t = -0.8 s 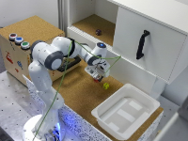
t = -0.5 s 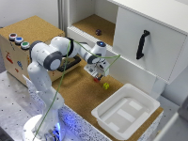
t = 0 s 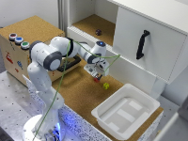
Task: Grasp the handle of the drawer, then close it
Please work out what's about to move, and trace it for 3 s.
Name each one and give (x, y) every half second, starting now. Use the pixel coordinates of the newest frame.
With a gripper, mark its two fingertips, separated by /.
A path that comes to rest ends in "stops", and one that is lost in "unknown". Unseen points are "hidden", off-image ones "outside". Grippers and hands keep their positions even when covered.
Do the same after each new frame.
wooden drawer with black handle: (61, 63) (61, 63) (61, 63) (61, 63) (61, 63) (60, 63) (57, 61)
gripper: (101, 76)/(94, 70) (101, 76)/(94, 70) (100, 73)/(91, 68) (96, 73)/(88, 67) (89, 69)/(84, 66) (80, 64)/(80, 64) (74, 61)/(74, 61)

